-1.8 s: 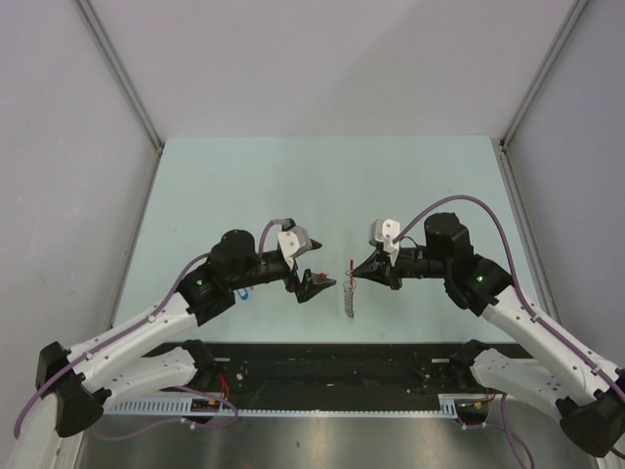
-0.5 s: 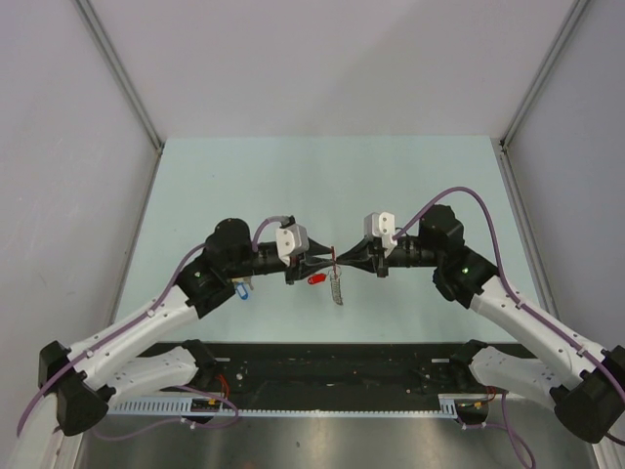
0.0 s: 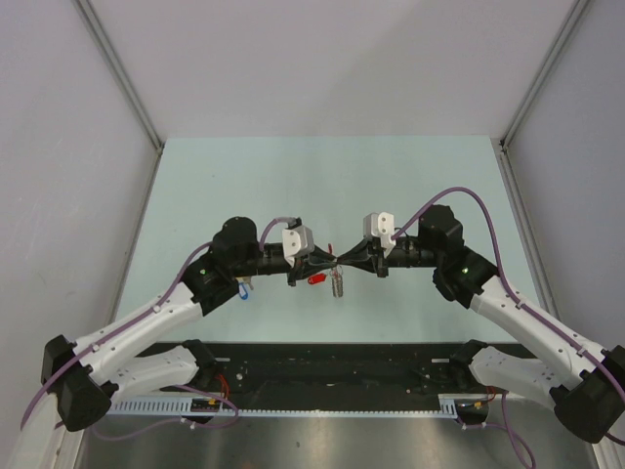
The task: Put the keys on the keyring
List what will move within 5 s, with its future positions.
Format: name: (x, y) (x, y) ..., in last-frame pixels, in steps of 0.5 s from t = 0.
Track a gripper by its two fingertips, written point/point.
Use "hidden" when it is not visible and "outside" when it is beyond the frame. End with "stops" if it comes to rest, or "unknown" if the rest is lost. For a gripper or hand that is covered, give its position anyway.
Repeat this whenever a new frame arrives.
keyring with red tag and metal coil: (335, 275) (334, 277) (333, 283) (334, 279) (331, 276) (317, 267) (298, 259) (295, 264) (286, 266) stops
robot's left gripper: (335, 258)/(336, 262) (333, 258)/(333, 260) (332, 257)/(333, 261) (333, 259)/(334, 262) (332, 259)/(332, 259) (314, 240)/(314, 240) (295, 244)/(295, 244) (283, 251)/(283, 251) (279, 251)/(279, 251) stops
robot's right gripper: (337, 260)/(337, 260) (337, 259)/(337, 259) (337, 259)/(337, 259) (336, 259)/(336, 259) (336, 259)/(336, 257) (335, 251)/(343, 232) (332, 245)/(343, 228) (329, 257)/(338, 248) (331, 275)/(338, 267) (323, 274)/(327, 266) (325, 278)/(327, 271)

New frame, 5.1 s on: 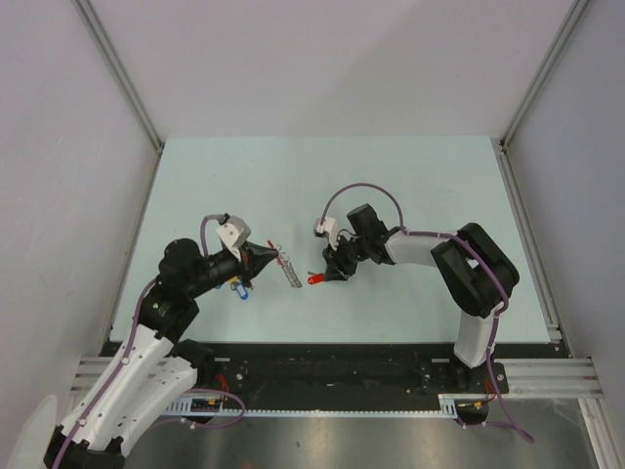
keyring with red tag and metal coil: (285, 265) (282, 267) (282, 268) (283, 266) (284, 265) (286, 267) (298, 264) (315, 265) (320, 273) (318, 280) (316, 286)
key with red tag: (316, 278) (316, 278) (316, 278) (316, 278) (317, 279) (325, 275) (336, 260) (345, 259) (344, 264) (334, 272) (329, 273)
robot's left gripper: (277, 251)/(277, 251) (277, 252)/(277, 252) (277, 252)/(277, 252) (278, 252)/(278, 252) (277, 252)/(277, 252) (278, 253)/(278, 253) (291, 252)/(291, 252) (313, 248)/(313, 248) (319, 256)/(319, 256) (316, 267)/(316, 267) (316, 267)/(316, 267)
robot's right gripper: (325, 279)/(327, 271) (325, 278)/(326, 273) (325, 279)/(327, 275) (326, 280)/(327, 277) (326, 277)/(326, 277) (335, 274)/(335, 274) (340, 260)/(340, 260) (351, 252)/(351, 252) (345, 260)/(345, 260) (335, 267)/(335, 267) (330, 268)/(330, 268)

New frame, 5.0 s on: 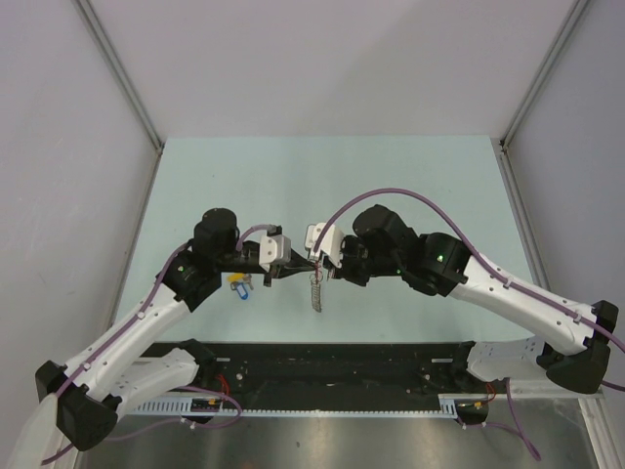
keyring with red tag and metal coil: (316, 286) (318, 284) (319, 283) (318, 285) (293, 281) (270, 272) (260, 265) stops
key with red tag: (329, 273) (325, 272) (324, 271) (324, 271) (350, 270) (369, 274) (363, 279) (354, 278) (348, 275) stops
robot's left gripper: (316, 267)/(316, 267) (316, 268)/(316, 268) (316, 268)/(316, 268) (316, 268)/(316, 268) (293, 255)/(293, 255) (260, 253)/(260, 253) (253, 250)/(253, 250) stops
robot's right gripper: (330, 268)/(330, 268) (328, 268)/(328, 268) (328, 267)/(328, 267) (327, 267)/(327, 267) (351, 261)/(351, 261) (374, 273)/(374, 273) (367, 282)/(367, 282) (348, 278)/(348, 277) (343, 270)/(347, 263) (356, 274)/(360, 270) (349, 274)/(351, 271)

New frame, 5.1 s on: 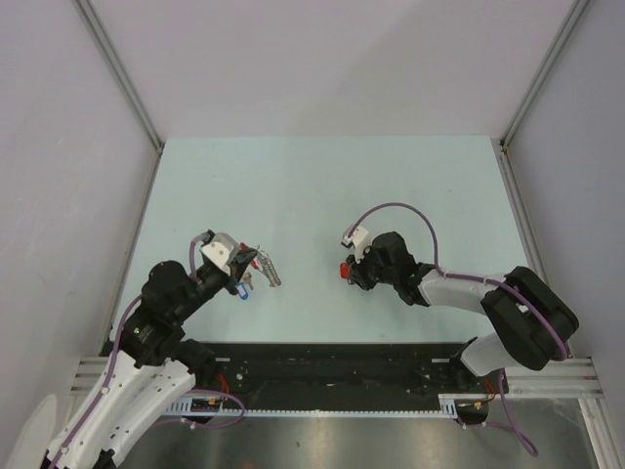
keyring with red tag and metal coil: (265, 266) (265, 265) (266, 265) (267, 266) (272, 270) (280, 273) (288, 276) (299, 274) (311, 276) (307, 285) (304, 285)
key with red tag: (347, 274) (347, 274) (347, 274) (347, 274) (347, 274) (347, 275) (346, 275) (337, 274) (330, 274) (323, 270) (319, 272)
robot's left gripper: (256, 250)/(256, 250) (257, 250)/(257, 250) (257, 250)/(257, 250) (259, 250)/(259, 250) (262, 252)/(262, 252) (270, 255)/(270, 255) (281, 263)/(281, 263) (300, 259)/(300, 259) (308, 264)/(308, 264) (305, 267)/(305, 267) (305, 271)/(305, 271)
robot's right gripper: (348, 275)/(351, 272) (348, 278)/(350, 275) (348, 278)/(349, 277) (349, 278)/(349, 278) (347, 272)/(347, 272) (353, 269)/(353, 269) (350, 270)/(350, 270) (339, 267)/(339, 267) (335, 269)/(335, 269) (325, 266)/(325, 266) (322, 266)/(322, 266)

